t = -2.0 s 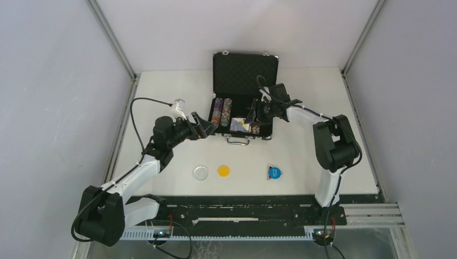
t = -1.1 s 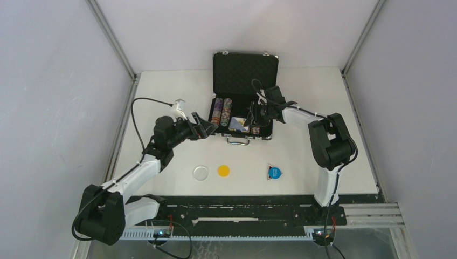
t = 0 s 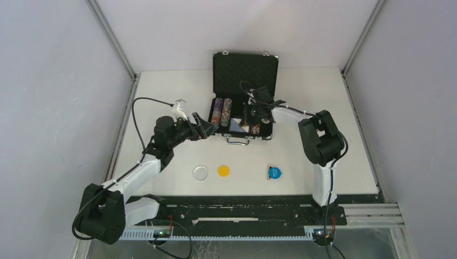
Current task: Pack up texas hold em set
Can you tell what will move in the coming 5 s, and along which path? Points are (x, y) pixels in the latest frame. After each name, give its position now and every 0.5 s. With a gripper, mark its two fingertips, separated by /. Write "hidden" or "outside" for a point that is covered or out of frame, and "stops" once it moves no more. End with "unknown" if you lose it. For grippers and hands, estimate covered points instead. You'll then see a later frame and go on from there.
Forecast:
robot's left gripper: (205, 127)/(217, 125) (206, 127)/(217, 126) (206, 127)/(217, 126) (207, 128)/(218, 127) (207, 128)/(218, 127) (207, 129)/(219, 127) (203, 130)/(216, 127) (189, 135)/(204, 129) (200, 143)/(216, 138) (203, 143)/(218, 139) (204, 144)/(219, 140)
robot's right gripper: (240, 125)/(240, 125) (242, 117)/(242, 117) (241, 118)/(241, 118) (239, 126)/(239, 126) (242, 105)/(242, 105) (245, 120)/(245, 120) (243, 114)/(244, 114) (256, 152)/(274, 149) (265, 170)/(284, 168) (267, 174)/(287, 173) (267, 173)/(285, 173)

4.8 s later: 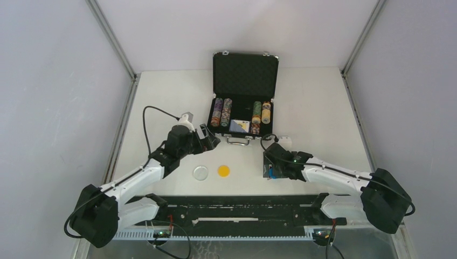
blue round button: (274, 172) (274, 172) (273, 173) (272, 172) (270, 167) (268, 162) (264, 152) (255, 132) (247, 116) (244, 109) hidden
dark triangular marker: (273, 172) (273, 172) (271, 173) (270, 172) (269, 167) (267, 163) (263, 152) (253, 132) (246, 118) (243, 111) hidden
robot's right gripper: (267, 172)/(286, 172) (268, 172)/(285, 172) (266, 171)/(281, 171) (266, 173)/(282, 173) (266, 173)/(279, 173) (264, 166)/(278, 166) (259, 151)/(273, 150) (250, 129)/(262, 127) (242, 114)/(254, 112) (237, 109)/(251, 107) (236, 112)/(252, 108)

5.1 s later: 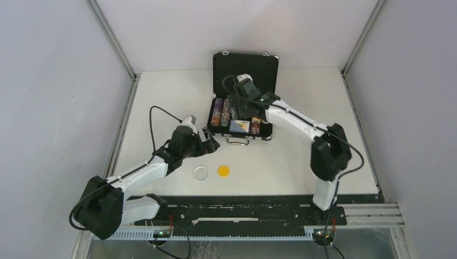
clear round button: (201, 172) (201, 172) (201, 172) (201, 172) (200, 172) (203, 168) (208, 162) hidden (235, 107) (238, 112) (238, 112)
robot's left gripper: (203, 148)/(219, 144) (184, 151)/(198, 139) (177, 156)/(188, 141) (178, 155)/(187, 140) (179, 155)/(188, 140) (181, 154)/(189, 140) (182, 153)/(190, 139) (182, 153)/(190, 138) (184, 150)/(192, 136) stops
robot's right gripper: (235, 115)/(251, 111) (214, 165)/(228, 154) (198, 180)/(211, 165) (194, 182)/(207, 167) (196, 177)/(205, 167) (199, 174)/(209, 164) (211, 150)/(221, 142) (225, 116)/(236, 111) (229, 104)/(243, 100) (235, 106)/(248, 102) (239, 103)/(239, 103)

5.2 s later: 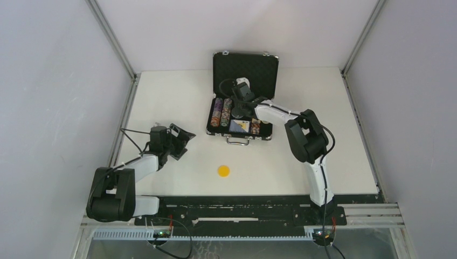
yellow round button: (224, 171) (224, 171) (224, 171) (224, 171) (224, 171) hidden hidden (228, 160) hidden (243, 102) hidden
robot's right gripper: (241, 111)/(241, 111) (237, 113)/(248, 110) (224, 162)/(238, 152) (219, 179)/(233, 168) (218, 177)/(229, 167) (219, 175)/(228, 167) (219, 173)/(227, 167) (221, 165)/(230, 159) (227, 132)/(236, 128) (237, 104)/(246, 101) (240, 104)/(254, 101)

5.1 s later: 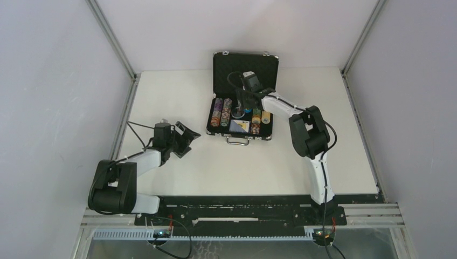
robot's left gripper: (190, 148)/(199, 135) (191, 148)/(200, 135) (193, 147)/(201, 135) (194, 146)/(202, 135) (194, 146)/(202, 135) (195, 146)/(204, 135) (195, 147)/(204, 135) (196, 146)/(205, 135) (199, 146)/(208, 135) (199, 146)/(209, 136) (200, 150)/(210, 139)
robot's right gripper: (242, 106)/(254, 104) (246, 99)/(250, 98) (250, 97)/(250, 97) (251, 107)/(251, 107) (250, 96)/(250, 96) (244, 109)/(244, 109) (244, 108)/(244, 108) (258, 72)/(273, 72) (272, 68)/(279, 69) (278, 75)/(278, 75) (277, 82)/(277, 82)

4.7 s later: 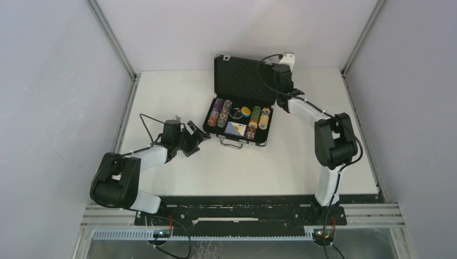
black poker case: (242, 101) (241, 104) (239, 112) (238, 113) (238, 114) (238, 115) (238, 115) (239, 115) (238, 116) (238, 118) (237, 119)
robot's left gripper: (199, 148)/(210, 137) (200, 150)/(210, 140) (200, 149)/(210, 139) (211, 126)/(214, 120) (210, 111)/(212, 105) (212, 102)/(214, 95) (214, 95)/(216, 88) (217, 95)/(219, 88) (216, 93)/(217, 86) (216, 103)/(217, 96) (202, 136)/(207, 130)
robot's right gripper: (278, 78)/(278, 78) (277, 86)/(277, 86) (274, 100)/(274, 100) (269, 106)/(269, 106) (268, 107)/(268, 107) (268, 107)/(268, 107) (269, 108)/(269, 108) (269, 107)/(269, 107) (269, 109)/(269, 109) (252, 160)/(260, 159) (251, 166)/(259, 166)

